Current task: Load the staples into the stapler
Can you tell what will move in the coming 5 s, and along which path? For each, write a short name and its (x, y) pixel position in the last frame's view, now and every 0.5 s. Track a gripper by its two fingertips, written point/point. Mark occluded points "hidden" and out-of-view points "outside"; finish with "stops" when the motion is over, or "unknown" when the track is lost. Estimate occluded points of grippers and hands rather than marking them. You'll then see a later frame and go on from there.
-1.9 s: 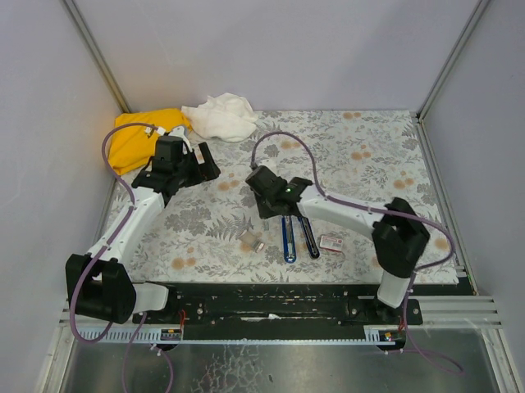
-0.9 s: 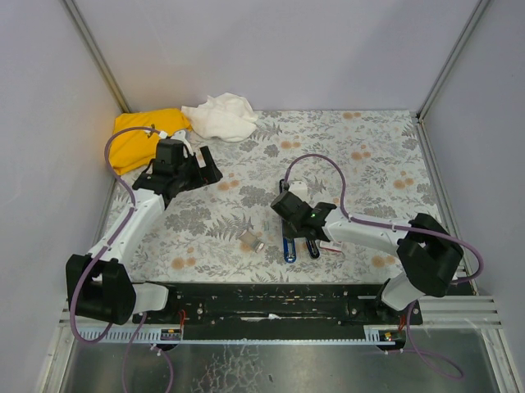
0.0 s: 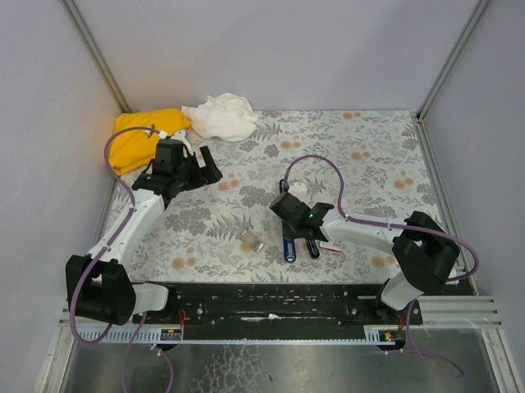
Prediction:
staple strip: (266, 225) (266, 225) (266, 225) (266, 225) (266, 225) (266, 225) (270, 208) (260, 197) (256, 198) (257, 199) hidden
robot's left gripper: (196, 181)/(220, 174) (196, 181)/(220, 174) (197, 181)/(221, 174) (196, 183)/(221, 175) (195, 183)/(219, 175) (195, 183)/(219, 176) (223, 202)/(238, 196) (250, 203)/(253, 202) (260, 200)/(260, 199) (261, 199)/(261, 199) (263, 206)/(265, 206)
robot's right gripper: (287, 231)/(290, 230) (287, 231)/(291, 231) (275, 219)/(289, 217) (259, 219)/(270, 217) (262, 223)/(271, 221) (264, 221)/(268, 221) (269, 197)/(272, 197) (256, 189)/(257, 189) (253, 191)/(254, 191) (254, 192)/(255, 192) (270, 192)/(284, 190)

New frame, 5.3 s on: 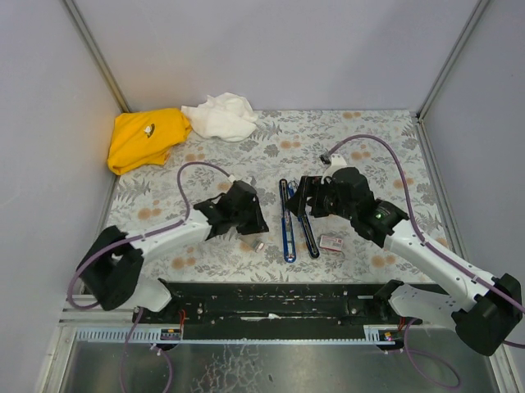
robot's left gripper: (264, 229)/(267, 228) (265, 230)/(268, 230) (261, 228)/(276, 226) (209, 186)/(232, 179) (197, 180)/(222, 174) (195, 181)/(220, 175) (194, 182)/(218, 175) stops
robot's right gripper: (286, 204)/(307, 202) (292, 212)/(314, 209) (291, 214)/(312, 212) (274, 220)/(294, 217) (267, 228)/(281, 226) (263, 224)/(273, 223) (267, 224)/(271, 224) (283, 197)/(286, 197) (292, 199)/(295, 198) (295, 201)/(298, 200) (298, 199)/(301, 198)

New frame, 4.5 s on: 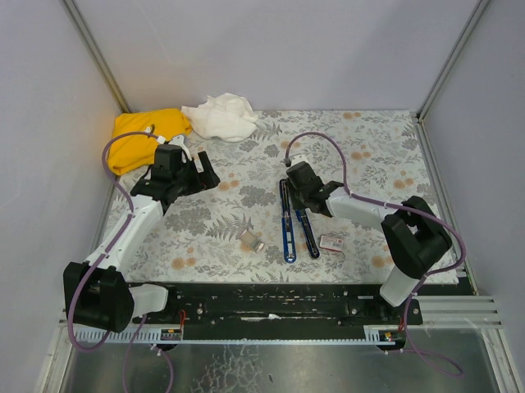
robot's left gripper: (195, 185)/(218, 179) (195, 186)/(218, 179) (195, 186)/(219, 179) (195, 186)/(219, 180) (196, 186)/(219, 180) (196, 186)/(219, 180) (196, 186)/(220, 180) (196, 186)/(220, 180) (196, 186)/(220, 180) (225, 202)/(247, 202) (249, 236)/(263, 240)
robot's right gripper: (295, 201)/(298, 200) (298, 198)/(301, 198) (299, 200)/(302, 199) (299, 200)/(302, 199) (299, 200)/(302, 199) (298, 198)/(301, 198) (298, 198)/(301, 198) (298, 199)/(301, 199) (294, 201)/(306, 198) (296, 188)/(310, 185) (306, 209)/(320, 207)

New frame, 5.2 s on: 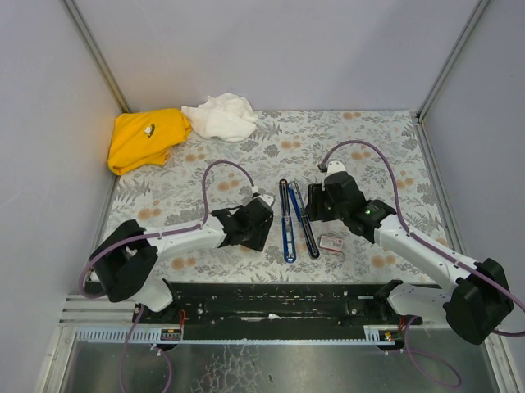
staple strip: hidden hidden hidden (262, 246) (265, 221) (269, 212) (270, 207) (269, 206) hidden hidden hidden
robot's left gripper: (251, 240)/(262, 244) (251, 242)/(257, 244) (251, 243)/(257, 246) (254, 245)/(256, 246) (261, 220)/(264, 220) (272, 211)/(273, 211) (271, 208)/(272, 208) (271, 207)/(271, 207) (267, 207)/(271, 206) (210, 175)/(234, 171) (194, 178)/(221, 174)
robot's right gripper: (306, 210)/(320, 207) (307, 209)/(321, 207) (307, 210)/(321, 208) (308, 210)/(322, 207) (285, 213)/(297, 211) (272, 206)/(278, 203) (272, 202)/(273, 200) (269, 201)/(269, 200) (271, 196)/(272, 195) (289, 193)/(292, 193) (297, 191)/(300, 190)

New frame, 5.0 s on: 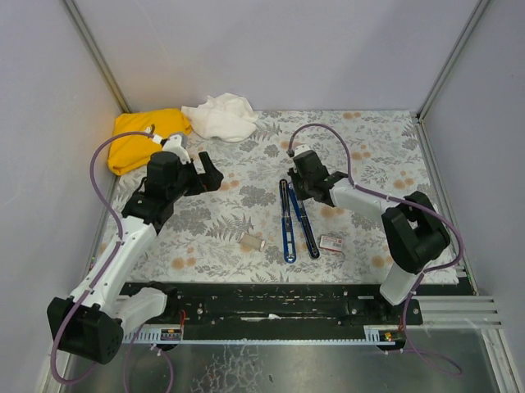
blue stapler: (287, 221) (287, 221) (287, 221) (287, 221) (287, 221) (287, 221) (287, 221) (285, 221) (282, 222) (279, 228) (274, 229)
robot's left gripper: (194, 178)/(221, 174) (191, 179)/(218, 174) (191, 179)/(218, 174) (191, 179)/(217, 174) (192, 181)/(218, 176) (201, 189)/(225, 185) (201, 190)/(225, 186) (203, 191)/(227, 187) (218, 203)/(238, 196) (233, 206)/(248, 195) (241, 209)/(253, 196)
robot's right gripper: (297, 192)/(300, 191) (294, 188)/(297, 187) (295, 189)/(298, 188) (293, 190)/(300, 188) (292, 181)/(306, 176) (274, 213)/(293, 208) (278, 222)/(296, 218) (282, 218)/(291, 216) (281, 221)/(287, 218) (277, 224)/(282, 220) (271, 225)/(276, 221)

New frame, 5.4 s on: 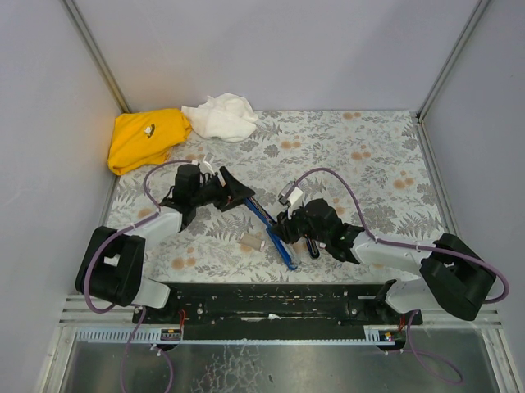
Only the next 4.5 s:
blue stapler: (270, 230) (273, 233) (274, 239) (273, 253) (275, 256) (279, 258) (282, 261) (283, 259) stops
robot's left gripper: (246, 198)/(254, 191) (251, 197)/(255, 194) (253, 201)/(259, 202) (247, 221)/(255, 223) (250, 224)/(258, 227) (262, 235)/(273, 241) (271, 244)/(293, 259) (270, 238)/(289, 261) (272, 247)/(287, 268) (276, 253)/(287, 265)
robot's right gripper: (271, 229)/(275, 224) (273, 231)/(277, 226) (280, 230)/(296, 220) (305, 256)/(317, 258) (299, 263)/(306, 266) (299, 263)/(303, 264) (301, 260)/(306, 262) (313, 240)/(329, 242) (312, 237)/(333, 237) (314, 236)/(334, 237)

